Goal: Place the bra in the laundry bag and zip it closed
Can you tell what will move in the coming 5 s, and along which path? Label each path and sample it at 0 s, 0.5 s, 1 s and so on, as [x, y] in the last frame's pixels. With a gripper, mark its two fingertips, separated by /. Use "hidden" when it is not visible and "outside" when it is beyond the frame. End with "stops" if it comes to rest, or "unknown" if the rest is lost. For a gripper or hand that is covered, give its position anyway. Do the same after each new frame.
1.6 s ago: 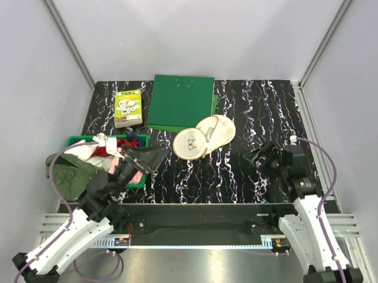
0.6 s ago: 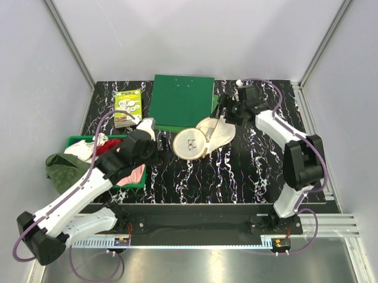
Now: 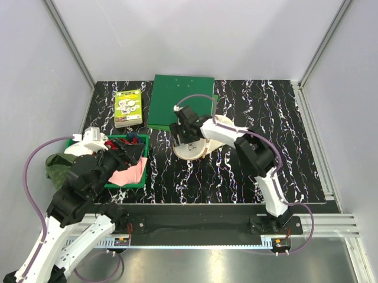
white mesh laundry bag: [204, 137] [204, 138] [204, 138] [212, 144] [220, 151] [227, 158] [228, 159] [227, 159] [219, 158] [219, 159] [222, 160]
robot's left gripper: [131, 148]/[144, 144] [130, 154]/[144, 149] [129, 155]/[144, 150] [133, 153]/[148, 148] [170, 156]/[186, 153] [195, 153]/[208, 152] [211, 150]/[214, 150] [210, 137]/[210, 137] [209, 144]/[209, 144] [208, 148]/[208, 148] [207, 150]/[207, 150]
robot's right gripper: [175, 145]/[188, 141] [171, 147]/[180, 143] [174, 144]/[174, 144] [184, 139]/[184, 139] [235, 150]/[235, 150] [242, 159]/[242, 159] [247, 160]/[247, 160] [258, 170]/[266, 178] [233, 162]/[246, 170] [217, 156]/[228, 162] [222, 160]/[224, 161]

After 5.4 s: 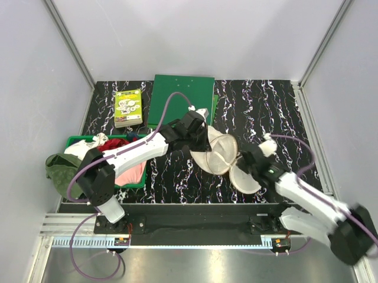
white mesh laundry bag: [225, 160] [243, 167] [249, 176] stops
pink bra: [128, 171] [128, 171] [128, 171] [127, 171] [124, 169] [122, 169] [126, 168] [140, 165] [159, 171] [192, 180] [203, 194]
robot's left gripper: [211, 150]/[211, 150] [223, 148]/[223, 148] [192, 145]/[206, 144] [124, 154]/[135, 151] [94, 160]/[102, 159] [89, 164]/[99, 162] [99, 163]/[112, 159] [114, 161]/[132, 154] [131, 156]/[149, 152] [160, 163]/[175, 163] [165, 171]/[181, 168]
robot's right gripper: [239, 160]/[239, 160] [259, 170]/[259, 170] [252, 167]/[266, 175] [186, 148]/[206, 144] [122, 175]/[136, 160] [116, 175]/[129, 160] [123, 170]/[129, 164] [142, 162]/[142, 161] [161, 167]/[161, 167] [195, 169]/[196, 169] [187, 178]/[203, 176]

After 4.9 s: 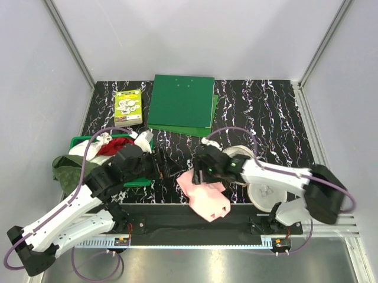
pink bra: [204, 195] [200, 193] [201, 193] [202, 192] [201, 188] [205, 190] [209, 192] [202, 180] [195, 172] [192, 173] [188, 174]
robot's left gripper: [165, 170]/[181, 168] [173, 175]/[187, 173] [180, 180]/[193, 183] [180, 181]/[193, 184] [185, 178]/[199, 191] [181, 173]/[197, 189] [188, 175]/[191, 179] [186, 164]/[186, 164] [174, 160]/[174, 160] [171, 163]/[171, 163] [172, 168]/[172, 168]
robot's right gripper: [193, 181]/[207, 179] [202, 184]/[217, 184] [212, 194]/[223, 194] [213, 194]/[214, 194] [203, 178]/[203, 178] [204, 175]/[204, 175] [204, 176]/[204, 176] [208, 176]/[223, 177] [209, 187]/[224, 189] [203, 182]/[213, 186] [196, 174]/[198, 176]

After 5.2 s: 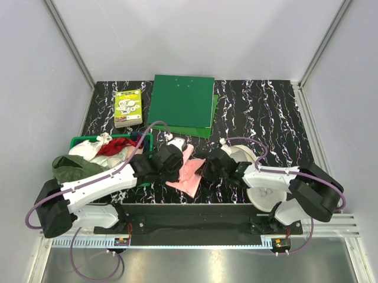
pink bra: [187, 174] [188, 175] [191, 175] [192, 176] [191, 176] [190, 176] [191, 172] [212, 161] [244, 170] [254, 174] [239, 168]
robot's left gripper: [178, 175]/[178, 175] [186, 180]/[188, 180] [176, 170]/[189, 173] [173, 163]/[183, 163] [174, 169]/[183, 169] [170, 176]/[178, 176] [169, 175]/[177, 175] [175, 145]/[188, 147] [220, 152]/[231, 158] [229, 153]/[231, 155] [224, 156]/[224, 156]
robot's right gripper: [197, 172]/[198, 173] [198, 171]/[200, 172] [199, 175]/[209, 179] [196, 174]/[212, 179] [194, 176]/[208, 182] [189, 173]/[203, 178] [190, 175]/[191, 175] [212, 159]/[212, 159] [256, 172]/[256, 172] [257, 175]/[257, 175] [238, 166]/[238, 166]

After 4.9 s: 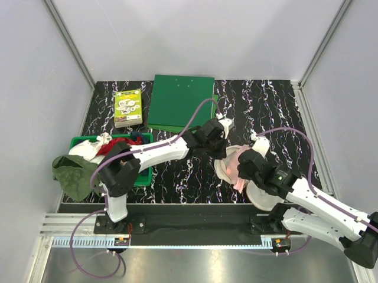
white mesh laundry bag: [248, 176] [236, 174] [232, 179] [231, 178] [235, 178] [235, 177] [234, 171] [234, 167] [233, 167] [231, 166] [224, 164]
pink bra: [241, 167] [229, 170] [225, 171] [222, 171] [224, 172] [225, 171] [223, 167] [221, 164] [220, 163] [218, 160] [212, 161]
robot's left gripper: [225, 156]/[225, 156] [220, 155]/[220, 155] [217, 155]/[217, 155] [215, 161]/[215, 161] [216, 167]/[216, 167] [217, 172]/[217, 172] [213, 169]/[213, 169] [209, 166]/[209, 166] stops
robot's right gripper: [240, 167]/[240, 167] [229, 172]/[229, 172] [224, 174]/[224, 174] [219, 166]/[219, 166] [229, 170]/[229, 170] [227, 169]/[227, 169] [225, 164]/[228, 164] [210, 160]/[225, 161] [216, 156]/[228, 157] [225, 157]/[225, 157] [211, 158]/[211, 158]

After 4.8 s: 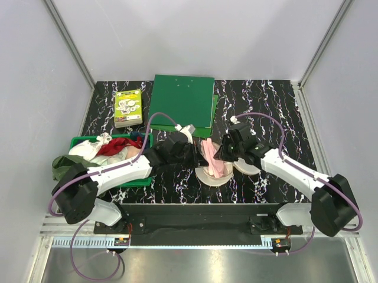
white mesh laundry bag: [226, 164] [220, 164] [224, 169] [224, 171] [223, 168] [225, 171] [223, 173] [222, 173] [220, 172] [219, 171] [215, 166]
pink bra: [214, 159] [209, 164] [211, 165] [211, 165] [212, 165] [210, 166] [209, 167] [209, 167] [207, 167] [207, 166] [208, 161]
robot's left gripper: [208, 164]/[208, 164] [200, 168]/[200, 168] [197, 162]/[197, 162] [198, 164]/[198, 164] [198, 167]/[198, 167] stops
robot's right gripper: [215, 157]/[215, 157] [202, 168]/[202, 168] [209, 171]/[209, 171] [207, 166]/[207, 166] [204, 163]/[204, 163] [212, 153]/[228, 159] [224, 177]/[234, 184] [220, 175]/[225, 179] [217, 174]/[222, 179] [217, 178]/[222, 184] [222, 175]/[222, 175]

